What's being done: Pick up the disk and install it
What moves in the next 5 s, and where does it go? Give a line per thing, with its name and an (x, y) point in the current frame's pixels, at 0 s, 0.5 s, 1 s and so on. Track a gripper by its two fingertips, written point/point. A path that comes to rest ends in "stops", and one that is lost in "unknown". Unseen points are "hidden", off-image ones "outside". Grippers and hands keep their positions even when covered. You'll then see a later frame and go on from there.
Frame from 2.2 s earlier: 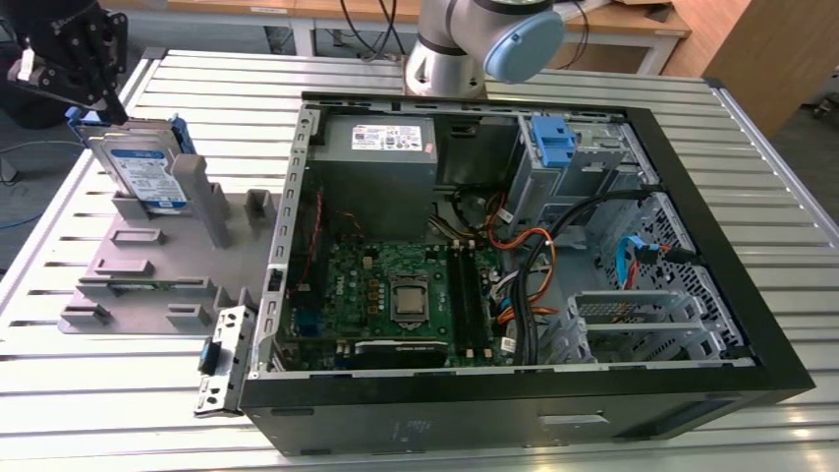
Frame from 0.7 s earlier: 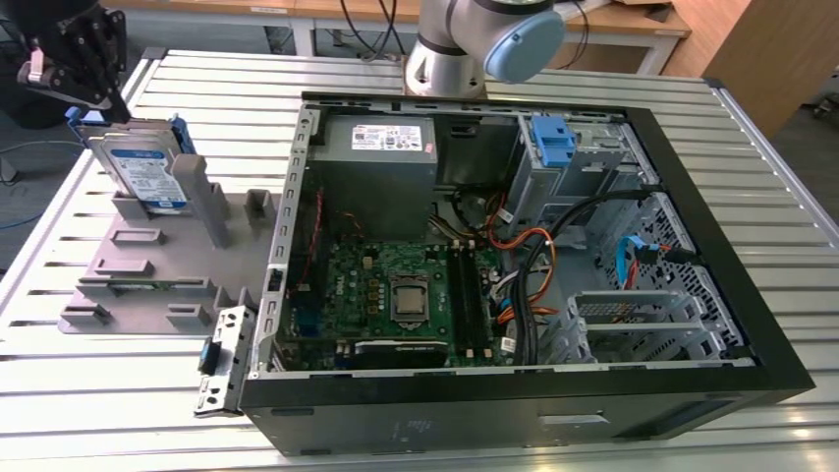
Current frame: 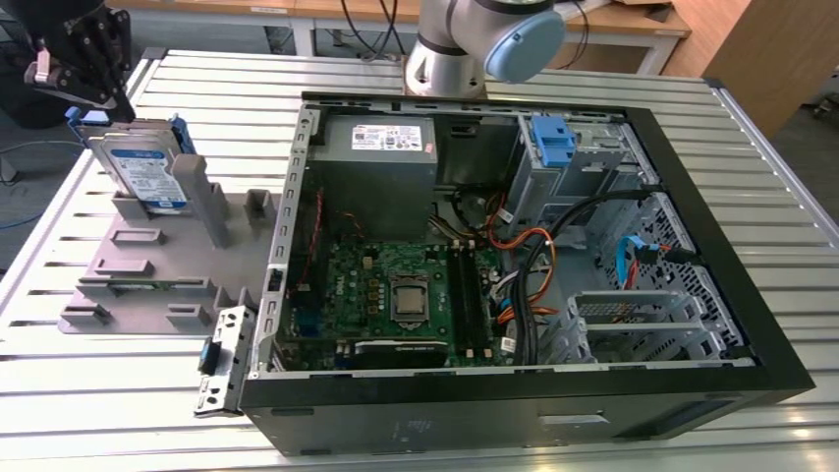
black robot gripper: (123, 122)/(128, 118) (124, 122)/(128, 118) (125, 122)/(128, 118) (125, 122)/(128, 118) (125, 122)/(128, 118) (118, 127)/(132, 110) (113, 132)/(134, 102) stops

